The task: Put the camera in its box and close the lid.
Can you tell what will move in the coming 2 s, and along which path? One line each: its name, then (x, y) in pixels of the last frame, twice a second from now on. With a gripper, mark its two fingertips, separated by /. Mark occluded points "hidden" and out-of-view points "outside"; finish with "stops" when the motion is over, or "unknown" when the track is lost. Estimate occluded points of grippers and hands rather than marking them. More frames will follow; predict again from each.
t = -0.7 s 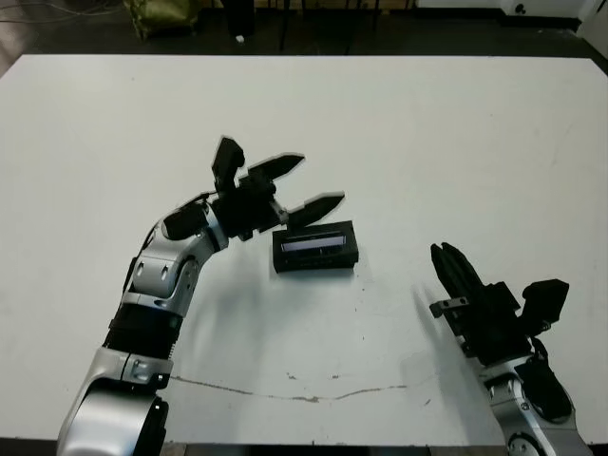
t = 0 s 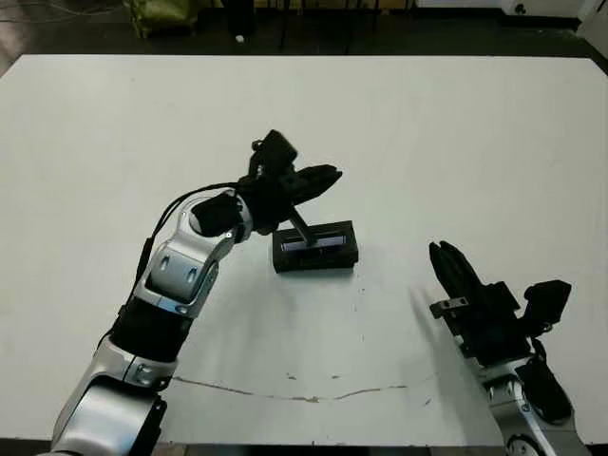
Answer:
left gripper: (337, 168)/(343, 173) (337, 190)/(343, 194) (337, 211)/(343, 216) (328, 219)/(335, 224) (308, 207)/(314, 211)

